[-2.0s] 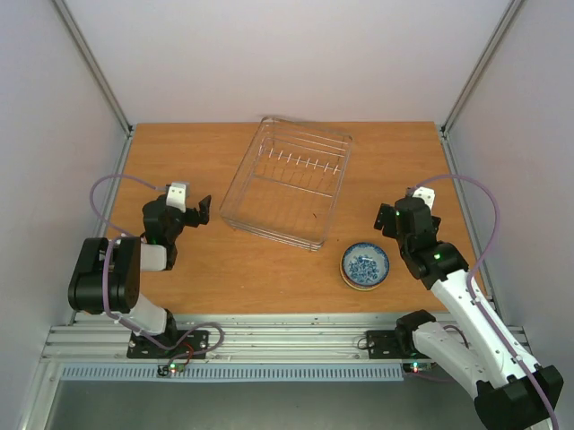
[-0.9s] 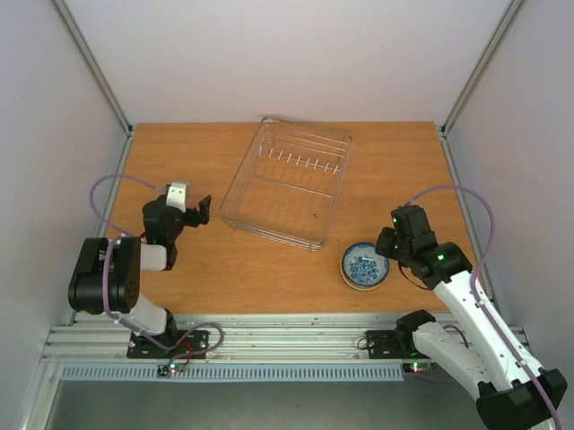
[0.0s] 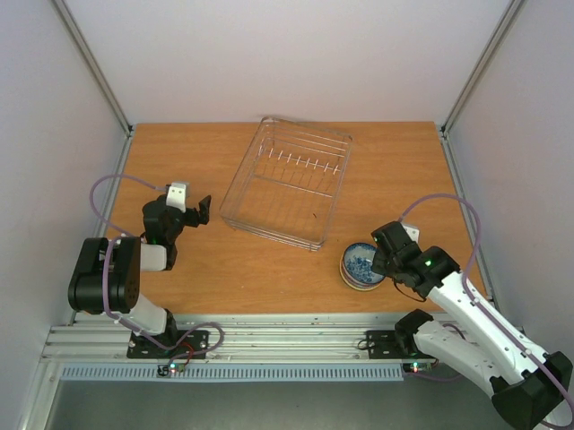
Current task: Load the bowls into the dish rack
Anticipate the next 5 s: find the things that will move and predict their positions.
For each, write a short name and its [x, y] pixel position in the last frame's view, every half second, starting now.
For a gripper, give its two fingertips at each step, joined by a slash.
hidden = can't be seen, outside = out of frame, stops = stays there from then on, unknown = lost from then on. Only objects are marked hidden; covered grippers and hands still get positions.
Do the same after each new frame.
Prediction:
robot's left gripper: [179, 190]/[209, 196] [179, 190]/[209, 196] [180, 190]/[207, 196] [184, 169]/[202, 176] [212, 187]/[227, 194] [209, 200]/[227, 208] stops
robot's right gripper: [377, 249]/[377, 249] [367, 244]/[379, 243] [359, 245]/[371, 242] [359, 244]/[370, 241] [339, 256]/[348, 251] [336, 257]/[344, 252] [333, 261]/[340, 257] [329, 262]/[336, 258] [329, 263]/[336, 259] [349, 252]/[355, 249] [331, 260]/[331, 260]

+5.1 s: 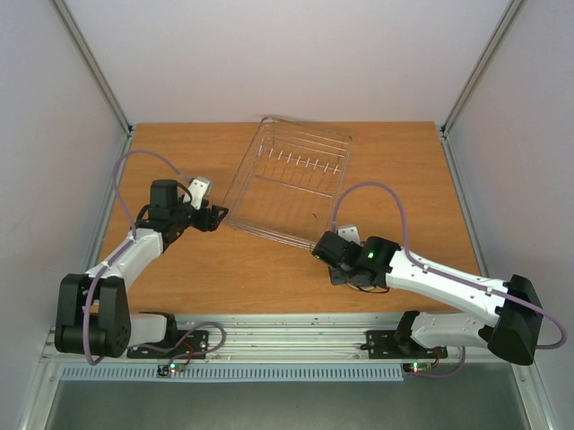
robot's left gripper: [209, 201]/[227, 210] [209, 202]/[228, 211] [210, 202]/[228, 211] [210, 202]/[228, 211] [211, 202]/[229, 211] [211, 202]/[229, 211] [211, 202]/[229, 211] [212, 203]/[229, 212] [261, 201]/[274, 216] [316, 226]/[326, 246] [332, 232]/[345, 250]
robot's right gripper: [331, 261]/[331, 261] [340, 250]/[344, 249] [367, 253]/[378, 250] [364, 252]/[375, 249] [364, 252]/[376, 249] [366, 244]/[376, 241] [365, 242]/[373, 240] [369, 239]/[370, 239] [367, 235]/[389, 231] [373, 233]/[396, 230] [390, 231]/[415, 231]

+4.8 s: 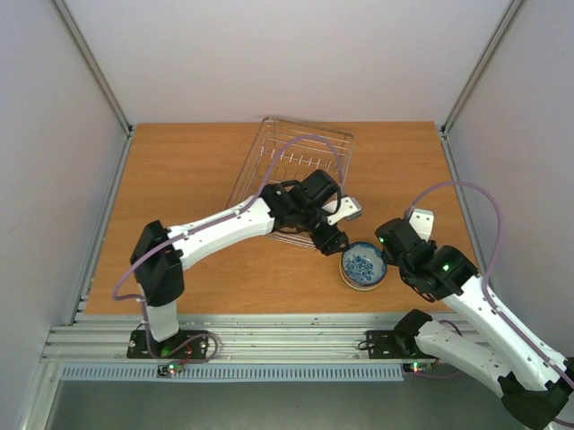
blue floral bowl: [364, 264] [365, 264] [365, 264] [364, 264] [363, 264] [365, 260] [361, 248] [356, 239] [346, 241] [325, 229] [328, 229]
robot's left gripper: [336, 227]/[348, 247] [334, 241]/[346, 259] [336, 241]/[346, 257] [338, 235]/[349, 251] [338, 235]/[349, 251] [336, 229]/[349, 250] [332, 215]/[346, 232] [333, 225]/[346, 240] [339, 227]/[340, 227] [318, 223]/[319, 223] [328, 226]/[328, 227]
robot's right gripper: [383, 232]/[407, 231] [392, 231]/[417, 231] [390, 232]/[410, 232] [375, 245]/[388, 244] [376, 251]/[377, 251] [380, 246]/[380, 246] [378, 231]/[378, 231] [371, 223]/[371, 223] [364, 223]/[364, 223] [346, 220]/[370, 210] [330, 228]/[355, 213]

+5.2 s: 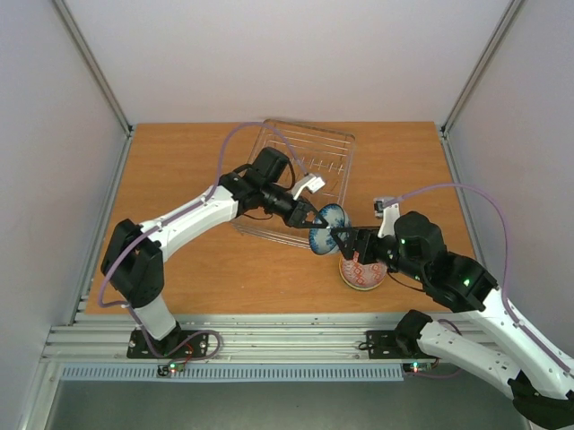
blue floral bowl: [329, 229] [331, 223] [334, 216] hidden hidden [318, 206] [318, 210] stops
robot's left gripper: [327, 223]/[327, 224] [327, 217]/[327, 218] [297, 185]/[312, 199] [227, 180]/[245, 191] [223, 181]/[239, 190] [225, 180]/[240, 189] stops
robot's right gripper: [327, 230]/[350, 216] [324, 231]/[340, 221] [322, 220]/[342, 210] [302, 192]/[322, 178] [299, 192]/[314, 176] [305, 208]/[317, 191] [307, 209]/[318, 192] [299, 220]/[317, 195] [291, 211]/[314, 186] [344, 226]/[366, 216] [364, 253]/[382, 249]

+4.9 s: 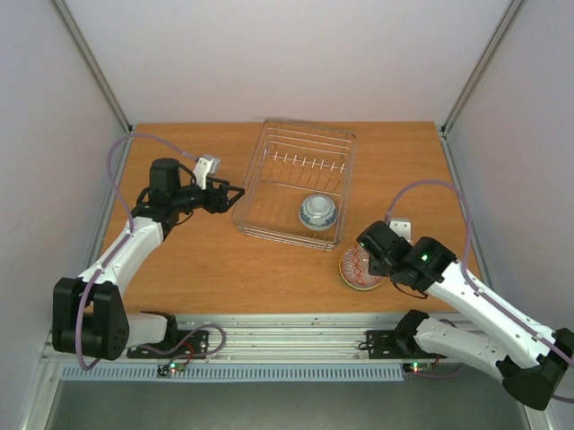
bowl with red patterned inside and blue zigzag outside: [363, 266] [363, 266] [361, 266] [362, 266] [342, 238] [309, 204] [283, 204] [267, 211] [266, 220] [267, 225] [265, 227]
robot's left gripper: [228, 181]/[243, 190] [228, 182]/[243, 190] [228, 182]/[243, 190] [229, 182]/[244, 191] [251, 188]/[263, 196] [264, 198]/[275, 209] [263, 198]/[275, 209] [266, 204]/[267, 205] [268, 213]/[269, 215] [272, 217]/[273, 218] [272, 219]/[272, 221]
robot's right gripper: [365, 251]/[382, 247] [363, 260]/[377, 257] [369, 262]/[373, 262] [375, 256]/[376, 256] [361, 216]/[361, 216] [320, 187]/[321, 187] [286, 189]/[286, 189] [276, 192]/[276, 192] [274, 210]/[298, 189] [270, 233]/[289, 211] [264, 236]/[278, 215]

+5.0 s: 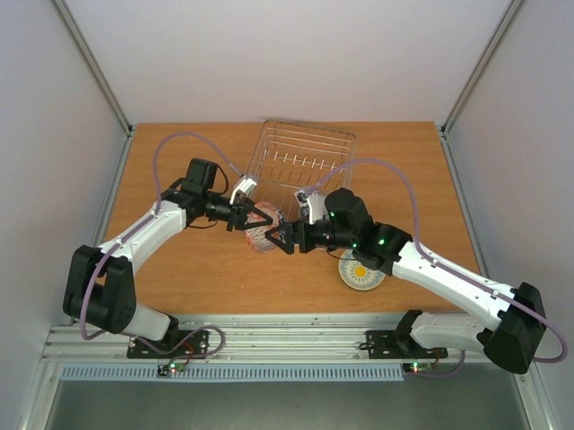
bowl with red patterned inside and blue zigzag outside: [265, 227] [264, 225] [273, 215] [283, 190] hidden [279, 198] [283, 200] [278, 205] [270, 213] stops
robot's left gripper: [272, 219]/[272, 221] [271, 216]/[271, 218] [263, 203]/[270, 217] [236, 184]/[252, 199] [217, 176]/[237, 187] [204, 171]/[227, 179] [202, 172]/[226, 181] [202, 172]/[225, 180] [202, 172]/[226, 180] [205, 172]/[228, 181] [217, 180]/[238, 190]
robot's right gripper: [264, 236]/[279, 215] [264, 233]/[274, 218] [273, 227]/[287, 212] [270, 195]/[288, 179] [273, 200]/[287, 182] [273, 205]/[282, 187] [273, 208]/[281, 189] [267, 218]/[279, 190] [253, 217]/[268, 188] [270, 211]/[293, 185] [334, 213]/[359, 204]

